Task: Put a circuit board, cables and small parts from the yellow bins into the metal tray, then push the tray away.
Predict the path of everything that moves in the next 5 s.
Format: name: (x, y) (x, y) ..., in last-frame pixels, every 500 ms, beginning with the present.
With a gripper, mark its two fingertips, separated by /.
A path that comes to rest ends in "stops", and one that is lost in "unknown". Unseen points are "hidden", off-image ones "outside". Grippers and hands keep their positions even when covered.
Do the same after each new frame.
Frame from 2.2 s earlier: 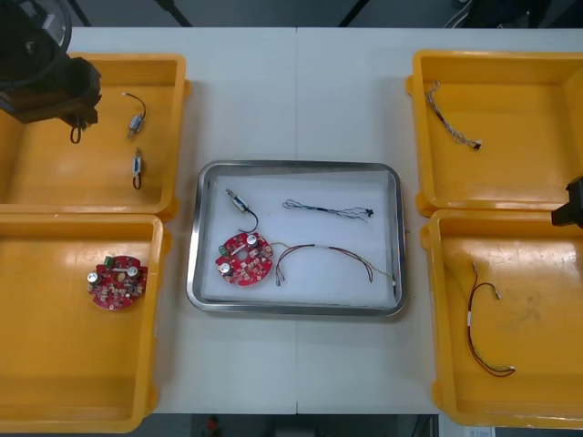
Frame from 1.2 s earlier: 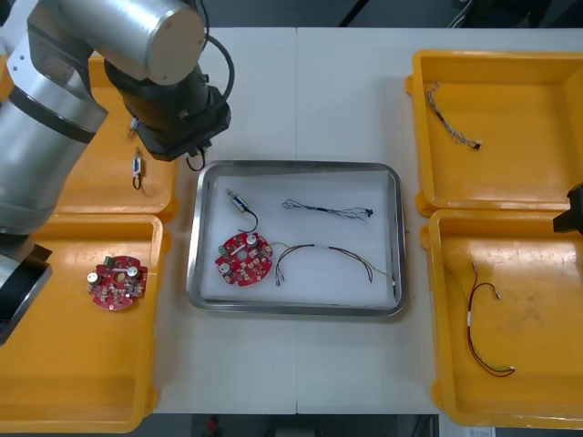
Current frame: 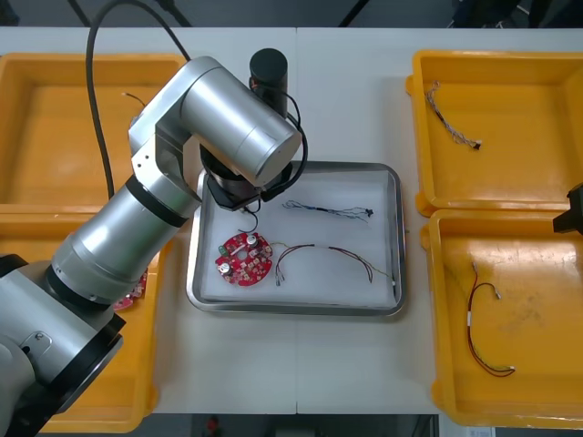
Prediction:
small silver solenoid with black wire: (249, 194) (258, 200) stops
left gripper: (242, 192)/(252, 186) (251, 198)/(261, 192) (252, 202)/(265, 194) (246, 205)/(269, 193) (216, 201)/(255, 186) (127, 171)/(169, 158) (38, 141)/(83, 130) (0, 206)/(21, 196) (0, 255)/(29, 246) (0, 261)/(21, 253) (0, 261)/(20, 253)
right gripper: (556, 228)/(581, 238) (556, 228)/(581, 238) (556, 228)/(581, 238) (556, 228)/(581, 238) (548, 228)/(575, 237) (507, 228)/(536, 236) (466, 228)/(496, 234) (404, 253)/(430, 263) (338, 278)/(356, 297) (305, 300)/(312, 328) (297, 301)/(299, 326)

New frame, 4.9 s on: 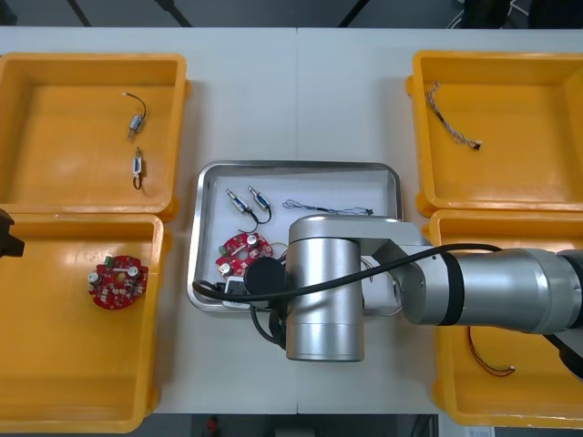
small silver solenoid with black wire: (261, 203) (267, 200) (268, 188) (263, 164) (267, 136) (269, 114) (265, 91) (268, 68) (267, 60) stops
small silver solenoid with black wire: (242, 208) (248, 204) (249, 192) (246, 169) (249, 141) (251, 119) (248, 95) (251, 72) (249, 63) stops
metal tray: (297, 238) (300, 237) (301, 223) (299, 193) (302, 161) (303, 137) (300, 111) (301, 87) (299, 79) stops
round red circuit board: (245, 259) (248, 254) (249, 240) (249, 214) (254, 184) (256, 159) (253, 133) (255, 109) (253, 99) stops
grey twisted cable: (328, 210) (334, 212) (334, 199) (329, 169) (331, 140) (331, 116) (326, 92) (327, 71) (326, 63) stops
red, black and yellow cable: (330, 260) (332, 262) (332, 248) (330, 215) (333, 184) (334, 158) (330, 132) (331, 108) (329, 100) stops
right gripper: (298, 300)/(300, 328) (296, 306)/(296, 319) (295, 295)/(295, 303) (297, 258)/(297, 265) (298, 223)/(298, 230) (300, 195)/(300, 202) (298, 164)/(298, 171) (300, 138)/(300, 145) (299, 129)/(299, 137) (300, 124)/(300, 147) (312, 127)/(315, 151)

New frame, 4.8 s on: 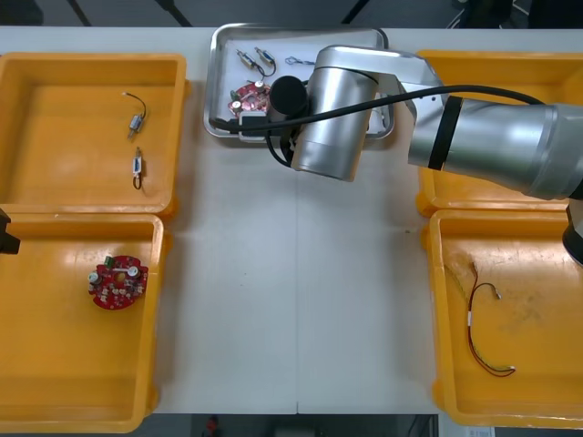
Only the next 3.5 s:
right gripper: (302, 123)/(302, 148) (327, 133)/(336, 156) (383, 168)/(402, 186) (468, 176)/(499, 187) (552, 192)/(581, 200) outside outside (572, 240)/(581, 250)

